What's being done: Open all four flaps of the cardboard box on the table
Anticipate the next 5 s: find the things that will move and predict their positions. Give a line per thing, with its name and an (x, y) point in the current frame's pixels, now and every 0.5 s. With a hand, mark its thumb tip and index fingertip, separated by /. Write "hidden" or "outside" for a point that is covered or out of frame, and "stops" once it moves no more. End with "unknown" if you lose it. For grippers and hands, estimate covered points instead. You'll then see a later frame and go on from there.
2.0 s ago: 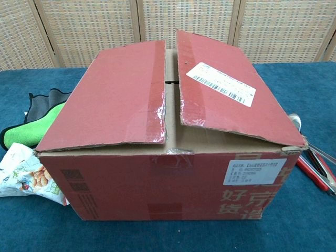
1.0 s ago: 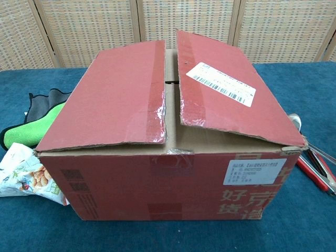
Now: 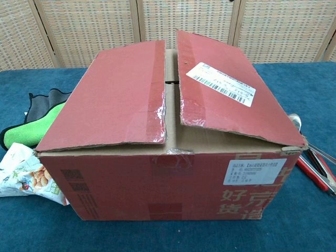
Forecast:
red cardboard box: (170, 131) (170, 131) (170, 131) (170, 131) (171, 131) (171, 131) (171, 130) (181, 122) (181, 123) (172, 132) (172, 132)
right robot hand: outside (197, 5)/(162, 29) (191, 27)/(161, 48) (196, 36)/(169, 56) (201, 34)/(176, 57) (211, 17)/(187, 44) (232, 3)/(205, 20) outside outside outside outside

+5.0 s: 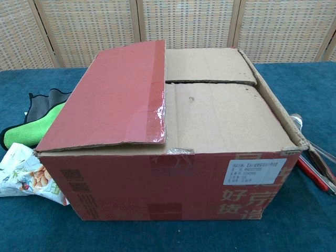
red cardboard box: (172, 132) (172, 132) (172, 132) (172, 132) (172, 132) (172, 132) (172, 132) (172, 132) (171, 132) (168, 130) (164, 126)
left robot hand: outside outside (5, 80)/(68, 12) (93, 62)/(139, 34) (136, 67)/(166, 55) (161, 86)/(182, 73) (161, 91)/(175, 80) (150, 77)/(161, 69) (123, 53)/(141, 47) (84, 29)/(110, 24) (51, 15)/(82, 12)

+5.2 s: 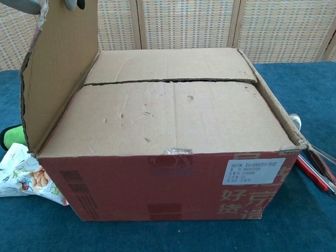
red cardboard box: (162, 125) (160, 124) (158, 123) (158, 125) (163, 130) (168, 133) (168, 133) (168, 133) (168, 133) (168, 133) (168, 130)
left robot hand: (38, 10)/(71, 8) (28, 1)/(69, 5) outside outside (0, 39)/(18, 13) (20, 48)/(50, 9) (55, 64)/(91, 12) (86, 77)/(118, 22) (103, 86)/(130, 34) (107, 81)/(131, 27) (107, 59)/(126, 8)

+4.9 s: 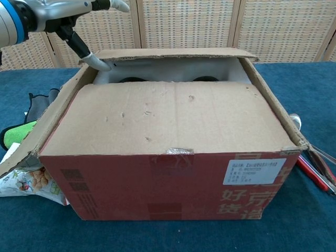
red cardboard box: (168, 133) (169, 121) (169, 121) (169, 121) (168, 127) (168, 133) (168, 133) (168, 133) (168, 133) (168, 133) (168, 131)
left robot hand: (109, 68)/(128, 10) (101, 24)/(118, 0) (103, 4)/(121, 0) outside (105, 15)/(123, 0) (105, 25)/(115, 10) (108, 32)/(108, 34) (112, 54)/(109, 60) (110, 72)/(107, 72) (113, 93)/(110, 86) (115, 65)/(113, 67)

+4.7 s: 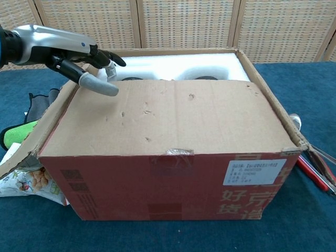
red cardboard box: (168, 133) (168, 129) (169, 122) (168, 112) (168, 107) (168, 110) (168, 144) (168, 152) stops
left robot hand: (116, 91)/(112, 83) (115, 47)/(113, 55) (102, 12)/(118, 33) outside outside (35, 0)/(25, 20) (7, 52)/(17, 68) (0, 66)/(44, 60) (1, 58)/(38, 35) outside outside

